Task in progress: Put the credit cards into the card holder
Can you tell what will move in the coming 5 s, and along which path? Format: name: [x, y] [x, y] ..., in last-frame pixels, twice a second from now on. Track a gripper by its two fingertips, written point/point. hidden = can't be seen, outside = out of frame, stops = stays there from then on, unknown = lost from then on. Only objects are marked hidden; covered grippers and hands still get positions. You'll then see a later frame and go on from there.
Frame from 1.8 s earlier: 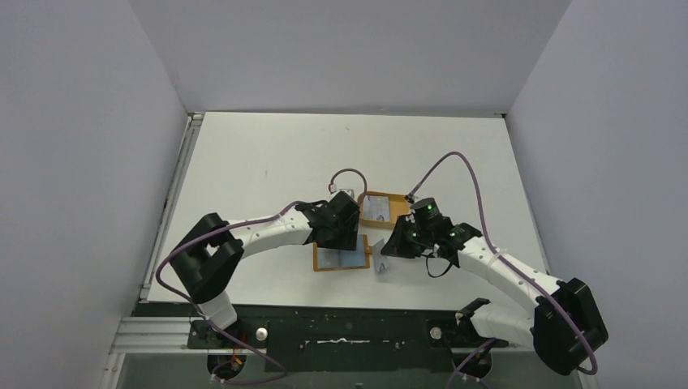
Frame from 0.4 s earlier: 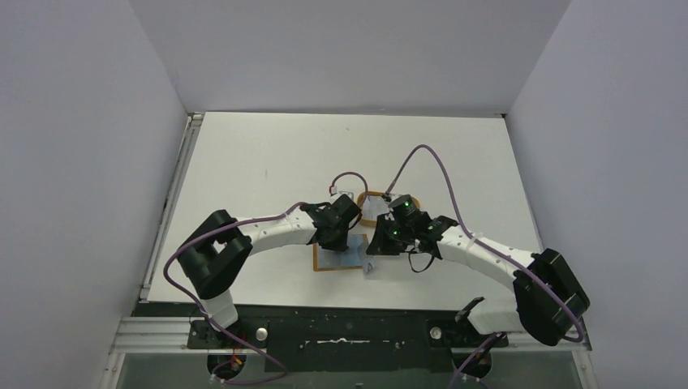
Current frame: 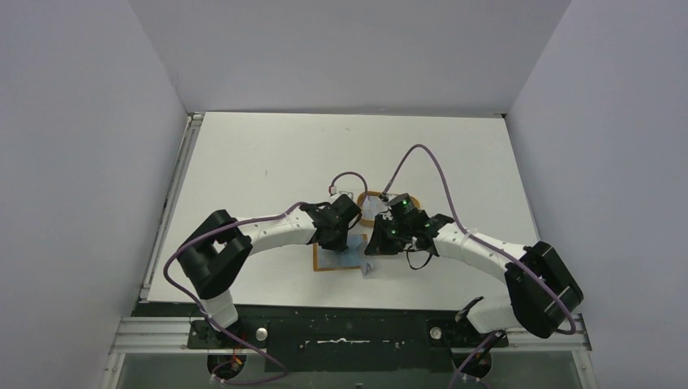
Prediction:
light grey credit card: [369, 260] [359, 258] [357, 258] [356, 259] [351, 259] [343, 256] [343, 252] stops
robot's left gripper: [339, 248]/[341, 248] [332, 247]/[344, 249] [326, 241]/[343, 243] [290, 257]/[312, 254] [294, 261]/[313, 256] [298, 257]/[317, 251] [295, 255]/[312, 249] [295, 258]/[310, 252] [300, 256]/[313, 251] stops
robot's right gripper: [366, 253]/[366, 253] [356, 252]/[356, 252] [354, 251]/[354, 251] [353, 254]/[353, 254] [349, 255]/[349, 255] [339, 250]/[339, 250] [348, 242]/[348, 242] [344, 247]/[344, 247] stops

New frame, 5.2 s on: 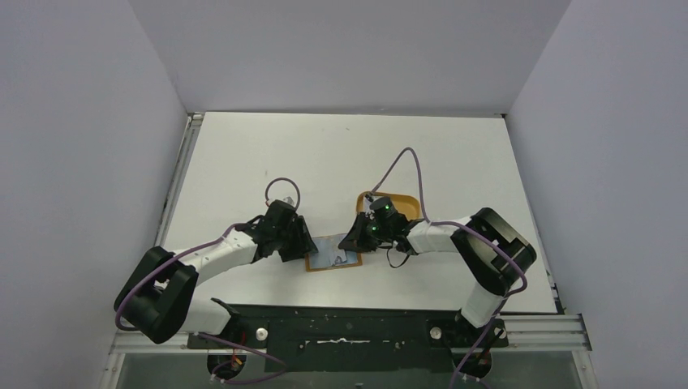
robot's right gripper: [340, 246]/[340, 246] [340, 247]/[340, 247] [334, 246]/[334, 246] [331, 246]/[331, 246] [332, 248]/[332, 248] [333, 248]/[333, 248] [338, 251]/[338, 251] [339, 253]/[339, 253] [336, 253]/[336, 253] [336, 252]/[336, 252] [340, 247]/[357, 251]

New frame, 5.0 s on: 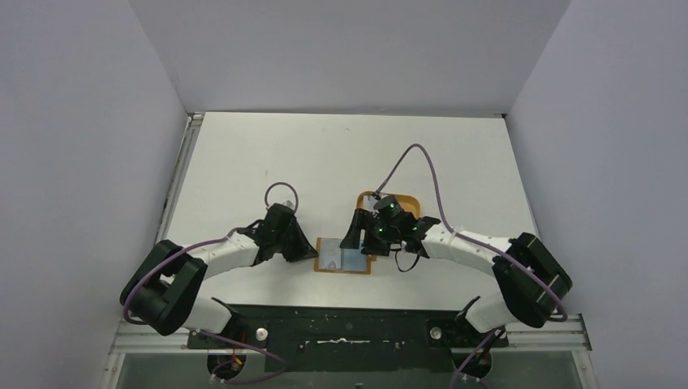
light grey credit card: [331, 255] [330, 256] [330, 256] [331, 256] [332, 256] [332, 256] [332, 256] [337, 256] [344, 256] [346, 256] hidden
robot's left gripper: [317, 254]/[317, 254] [307, 261]/[310, 259] [307, 259]/[309, 258] [312, 256]/[313, 255] [313, 256]/[314, 256] [303, 262]/[304, 261] [302, 262]/[304, 262] [312, 260]/[314, 259] [329, 259]/[329, 259] [320, 259]/[326, 257] [293, 267]/[306, 261]
robot's right gripper: [342, 246]/[359, 251] [361, 253]/[375, 252] [342, 256]/[343, 255] [340, 259]/[341, 259] [341, 256]/[344, 255] [361, 252]/[386, 247] [372, 257]/[382, 255] [377, 252]/[377, 252] [346, 246]/[346, 246] [325, 251]/[325, 251] [310, 255]/[323, 253]

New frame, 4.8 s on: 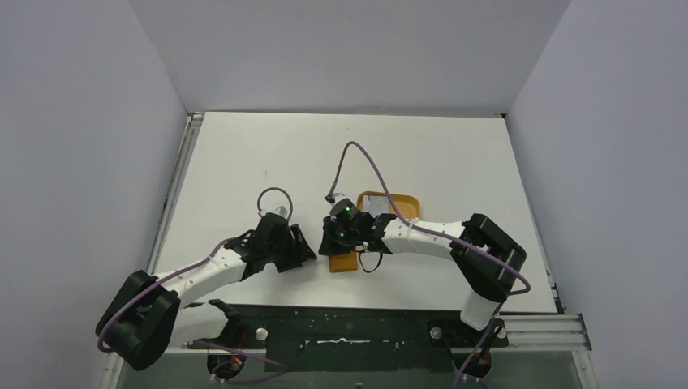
orange card holder: [343, 255] [342, 253] [342, 252] [341, 254] [340, 253] [339, 253] [339, 251] [341, 250] [342, 249] [348, 219] [358, 186]
robot's left gripper: [302, 263]/[315, 258] [280, 271]/[297, 263] [279, 264]/[302, 255] [293, 255]/[316, 246] [311, 250]/[331, 243] [323, 250]/[330, 248] [328, 248]/[329, 248] [329, 248]/[330, 247] [330, 247]/[330, 246] [311, 252]/[324, 246] [257, 197]/[282, 183]
robot's right gripper: [320, 252]/[321, 252] [306, 252]/[328, 247] [349, 243]/[354, 242] [334, 260]/[338, 259] [334, 259]/[337, 258] [335, 260]/[339, 258] [348, 249]/[364, 248] [339, 252]/[352, 255] [340, 254]/[345, 256] [343, 249]/[345, 249] [365, 197]/[368, 195]

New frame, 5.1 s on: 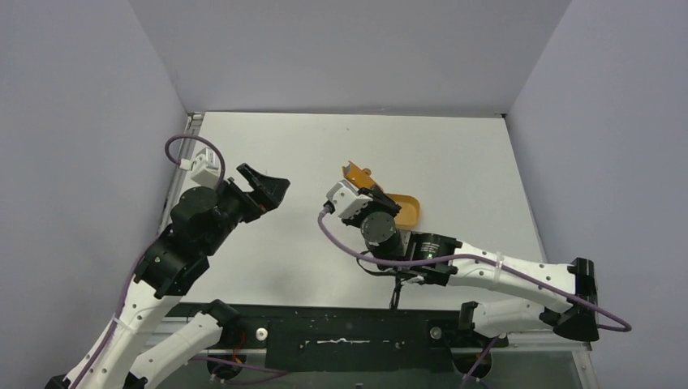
orange card holder: [361, 181] [352, 188] [350, 186] [349, 184] [349, 184] [342, 186] [318, 192] [314, 199] [328, 207] [333, 210] [334, 210]
robot's left gripper: [263, 192]/[287, 180] [295, 175]/[311, 169] [318, 183]/[331, 180] [324, 187]/[337, 181] [336, 186]/[340, 183] [336, 181]/[337, 180] [284, 172]/[284, 171] [305, 200]/[306, 200] [319, 202]/[320, 202] [325, 206]/[325, 206] [325, 205]/[325, 205]
robot's right gripper: [370, 189]/[372, 187] [361, 193]/[362, 191] [355, 192]/[356, 190] [355, 192]/[356, 191] [357, 192]/[358, 191] [354, 199]/[359, 191] [356, 181]/[386, 157] [352, 180]/[368, 165] [340, 198]/[351, 187] [344, 190]/[350, 186] [349, 188]/[351, 187]

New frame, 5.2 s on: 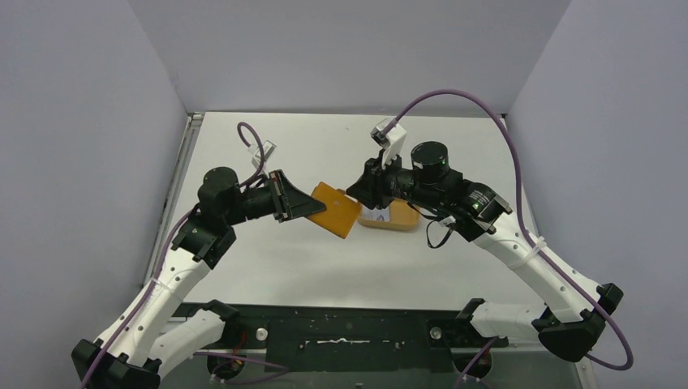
robot's right gripper: [348, 190]/[351, 187] [347, 192]/[350, 189] [346, 193]/[350, 190] [347, 193]/[347, 193] [360, 192]/[360, 192] [359, 197]/[359, 197] [350, 204]/[350, 204] [346, 205]/[346, 205] stops

